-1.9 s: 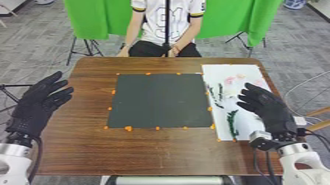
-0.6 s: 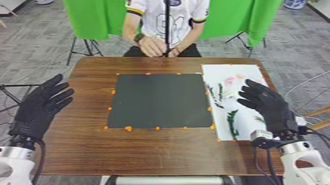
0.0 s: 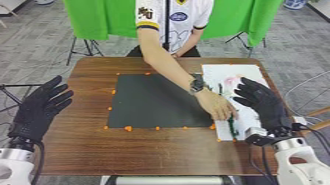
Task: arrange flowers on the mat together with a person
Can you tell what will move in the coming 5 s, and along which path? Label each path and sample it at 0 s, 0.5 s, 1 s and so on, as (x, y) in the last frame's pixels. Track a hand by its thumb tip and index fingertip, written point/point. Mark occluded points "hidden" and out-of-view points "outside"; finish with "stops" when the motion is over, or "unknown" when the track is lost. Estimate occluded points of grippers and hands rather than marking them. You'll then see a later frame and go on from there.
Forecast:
bright green leafy sprig: (233, 123) (184, 99) (128, 113) (131, 115) stops
branching sprig with buds: (271, 122) (271, 122) hidden hidden hidden (271, 122) (271, 122) (271, 122) (274, 123) (279, 120) (256, 106)
left robot hand: (45, 89)/(61, 77) (44, 90)/(60, 78) (44, 91)/(60, 79) (43, 91)/(59, 78) (42, 91)/(58, 78) (41, 91)/(57, 79) stops
right robot hand: (255, 90)/(241, 79) (258, 89)/(246, 78) (251, 90)/(238, 79) (251, 88)/(238, 77) (253, 90)/(243, 78) (261, 99)/(262, 89) (268, 113)/(286, 107) (272, 127)/(290, 119) (272, 132)/(286, 124) (272, 129)/(278, 122) (251, 115)/(258, 106)
human hand on the left: (230, 110)/(237, 118) (183, 89)/(187, 88) (129, 102)/(129, 107) (130, 101)/(130, 106) (129, 77)/(127, 84) (129, 50)/(124, 55) (132, 55)/(127, 60) stops

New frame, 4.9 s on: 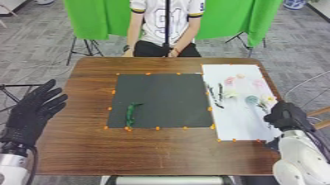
branching sprig with buds: (270, 109) (199, 93) (166, 110) (160, 111) (154, 112) stops
left robot hand: (40, 92)/(55, 80) (40, 95)/(55, 83) (42, 96)/(58, 83) (44, 95)/(60, 83) (45, 95)/(61, 83) (46, 95)/(62, 83) (46, 95)/(62, 83) (45, 96)/(61, 84) (45, 96)/(61, 84) (44, 96)/(59, 84) (42, 97)/(57, 85)
right robot hand: (265, 119)/(272, 110) (195, 99)/(201, 88) (166, 113)/(166, 102) (162, 114)/(162, 103) (158, 116)/(158, 105) (152, 113)/(156, 101) (147, 110)/(158, 98) (151, 113)/(160, 102) (151, 111)/(162, 100) (181, 105)/(189, 95) (230, 98)/(232, 88)

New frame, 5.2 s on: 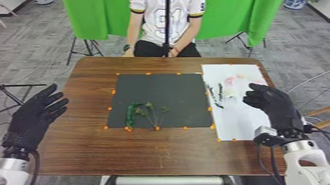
dark green leafy sprig: (216, 96) (216, 96) (216, 96) (211, 94) (197, 104) (183, 113) stops
right robot hand: (250, 95)/(250, 85) (261, 104)/(259, 94) (259, 105)/(255, 94) (260, 104)/(255, 94) (256, 103)/(251, 92) (253, 101)/(246, 90) (244, 97)/(240, 83) (236, 93)/(233, 75) (227, 89)/(227, 67) (225, 100)/(226, 85) (228, 99)/(228, 87)
human hand on the left: (132, 55)/(127, 60) (154, 46)/(152, 51) (215, 88)/(222, 88) (212, 90)/(217, 87) (196, 98)/(200, 97) (179, 105)/(184, 106) (162, 89)/(163, 91) (145, 72)/(143, 76) (128, 56)/(122, 60) stops

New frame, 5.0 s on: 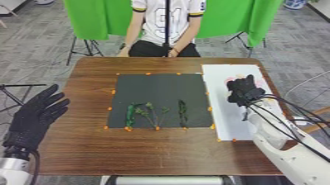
white flower: (232, 94) (226, 86) (145, 78) (103, 113) (109, 114) (115, 115) (117, 116) stops
left robot hand: (42, 98)/(58, 85) (35, 94)/(51, 82) (30, 90)/(48, 79) (35, 87)/(52, 76) (36, 87)/(54, 76) (38, 87)/(56, 75) (38, 87)/(56, 75) (38, 87)/(56, 76) (35, 91)/(51, 80) (35, 94)/(51, 82) (37, 96)/(53, 84)
right robot hand: (228, 99)/(228, 87) (223, 92)/(222, 81) (147, 80)/(143, 71) (103, 113)/(94, 106) (108, 113)/(99, 108) (113, 114)/(104, 109) (115, 111)/(105, 105) (114, 106)/(104, 97) (179, 86)/(168, 72) (243, 87)/(240, 75) (258, 97)/(252, 86)
human hand on the left: (128, 56)/(122, 60) (128, 56)/(122, 60) (128, 56)/(122, 60) (128, 56)/(122, 60) (128, 56)/(122, 60) (128, 56)/(122, 60) (128, 56)/(122, 60) (128, 56)/(122, 60) (129, 55)/(123, 60) (165, 50)/(164, 56) (232, 84)/(239, 85)

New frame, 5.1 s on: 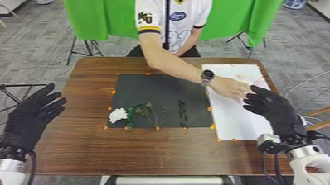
light blue flower: (251, 100) (242, 88) (154, 93) (132, 97) stops
white flower with yellow centre: hidden hidden hidden hidden hidden (268, 100) (268, 100) (256, 100) (197, 97) (152, 97) (138, 101)
right robot hand: (258, 99)/(251, 87) (259, 100)/(252, 88) (257, 100)/(249, 89) (253, 101)/(247, 90) (256, 98)/(253, 86) (263, 98)/(268, 83) (267, 102)/(272, 88) (257, 103)/(257, 92) (201, 99)/(196, 88) (158, 99)/(149, 88) (143, 102)/(133, 92)
human hand on the left: (246, 93)/(255, 92) (241, 90)/(248, 87) (154, 89)/(153, 95) (131, 63)/(125, 71) (130, 51)/(123, 57) (131, 55)/(125, 60) stops

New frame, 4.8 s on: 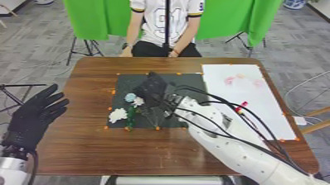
pink flower: (229, 81) (229, 81) (229, 81) (229, 81) (229, 81) (229, 81) (229, 81) (229, 81) (229, 81) (229, 81) (223, 74)
right robot hand: (144, 102)/(134, 92) (142, 101)/(131, 92) (143, 101)/(132, 89) (144, 100)/(132, 86) (145, 99)/(134, 84) (150, 79)/(146, 66) (205, 79)/(202, 65) (249, 94)/(247, 81) (260, 104)/(257, 93) (258, 105)/(254, 94) (257, 105)/(253, 94)
human hand on the left: (131, 55)/(125, 60) (131, 55)/(125, 60) (131, 55)/(125, 60) (131, 55)/(125, 60) (131, 55)/(125, 60) (131, 55)/(125, 60) (131, 55)/(125, 60) (131, 55)/(125, 59) (173, 56)/(173, 59) (231, 73)/(238, 78) (222, 75)/(227, 72)

